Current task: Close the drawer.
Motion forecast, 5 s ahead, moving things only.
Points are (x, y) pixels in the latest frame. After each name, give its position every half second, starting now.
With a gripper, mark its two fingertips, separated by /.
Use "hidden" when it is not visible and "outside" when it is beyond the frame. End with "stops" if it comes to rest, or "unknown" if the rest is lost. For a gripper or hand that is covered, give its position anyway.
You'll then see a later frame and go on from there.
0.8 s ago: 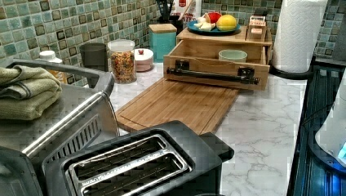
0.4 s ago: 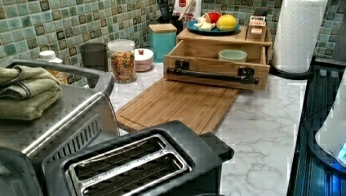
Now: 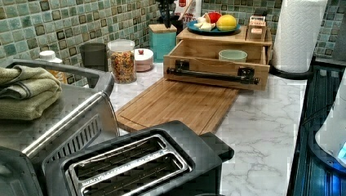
wooden drawer with black handle: (219, 63) (219, 63) (219, 63) (219, 63) (219, 63) (219, 63) (219, 63) (219, 63) (220, 61) (221, 58) (223, 53)
black robot gripper: (167, 28)/(169, 28) (164, 39)/(167, 39) (158, 48)/(161, 47) (155, 57)/(157, 56) (165, 74)/(166, 73) (182, 100)/(184, 98) (191, 100)/(192, 98) (193, 92)/(194, 90) (201, 84)/(202, 82) (207, 78)/(208, 76) (210, 71)/(211, 69)

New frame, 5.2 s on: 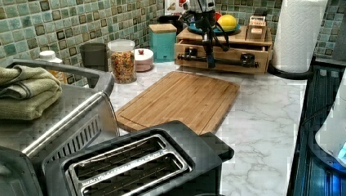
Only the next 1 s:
black robot gripper: (211, 68)/(212, 66) (213, 62)/(214, 60) (214, 61)/(215, 58)

